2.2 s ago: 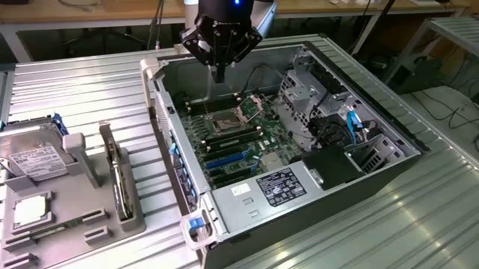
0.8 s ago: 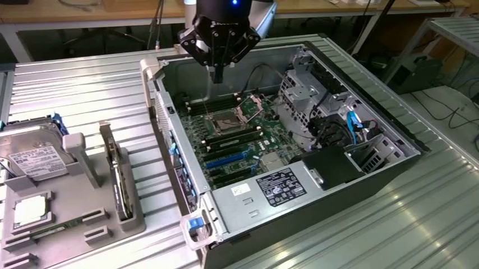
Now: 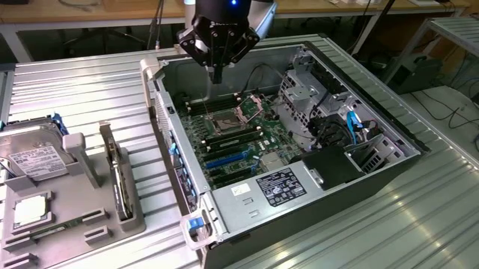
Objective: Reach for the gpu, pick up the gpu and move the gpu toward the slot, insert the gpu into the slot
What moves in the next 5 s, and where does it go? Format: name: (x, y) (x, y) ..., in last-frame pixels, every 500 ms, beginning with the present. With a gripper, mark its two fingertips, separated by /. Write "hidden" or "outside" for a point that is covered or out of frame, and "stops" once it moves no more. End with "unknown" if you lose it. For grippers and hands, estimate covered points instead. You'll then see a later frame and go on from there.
gripper: (216, 81)/(215, 81) (215, 81)/(215, 81) (214, 81)/(214, 81) (213, 82)/(213, 82) (212, 83)/(211, 83) (209, 83)/(209, 83) (207, 85)/(207, 85) (205, 86)/(205, 86) (203, 88)/(203, 88) (200, 90)/(200, 90) (198, 92)/(198, 92)

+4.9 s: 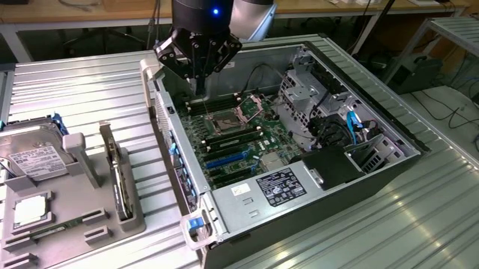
gripper: (198, 92)/(198, 92) (196, 93)/(196, 93) (193, 95)/(193, 95) (191, 97)/(191, 97) (190, 98)/(190, 98) (189, 100)/(189, 100) (188, 101)/(188, 101) (188, 103)/(188, 103) (187, 105)/(186, 105) (185, 108)/(185, 108) (184, 110)/(184, 110)

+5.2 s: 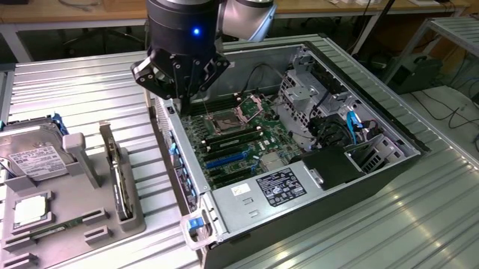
gripper: (184, 111)/(184, 111) (182, 114)/(182, 114) (181, 117)/(180, 117) (179, 120)/(179, 120) (177, 122)/(177, 122) (175, 125)/(175, 125) (173, 128)/(173, 128) (171, 131)/(171, 131) (169, 135)/(169, 135) (167, 139)/(166, 139) (164, 143)/(164, 143)

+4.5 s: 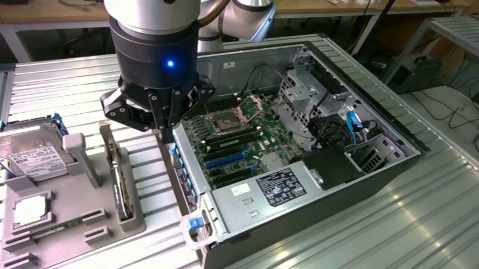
gripper: (167, 139)/(166, 139) (164, 143)/(164, 143) (161, 147)/(161, 147) (158, 152)/(158, 152) (153, 156)/(153, 156) (140, 158)/(140, 158) (127, 150)/(127, 150) (110, 148)/(110, 148) (101, 145)/(101, 145) (97, 137)/(97, 137) (95, 135)/(95, 135)

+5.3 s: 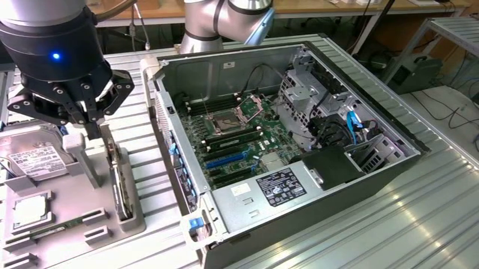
gripper: (95, 135)/(95, 135) (95, 135)/(95, 135) (99, 134)/(91, 136) (107, 132)/(82, 138) (112, 129)/(73, 140) (114, 134)/(76, 145) (115, 138)/(78, 148) (118, 142)/(82, 152) (119, 146)/(84, 156) (121, 150)/(86, 159) (122, 155)/(88, 165)

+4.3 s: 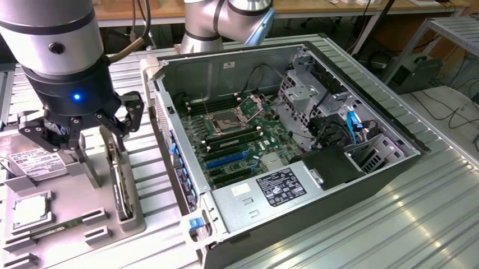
gripper: (120, 148)/(85, 158) (122, 153)/(87, 163) (123, 157)/(89, 167) (124, 158)/(91, 168) (125, 160)/(92, 169) (126, 164)/(94, 174) (127, 168)/(96, 177) (128, 170)/(97, 179) (130, 173)/(99, 181) (131, 176)/(101, 185) (132, 179)/(102, 188)

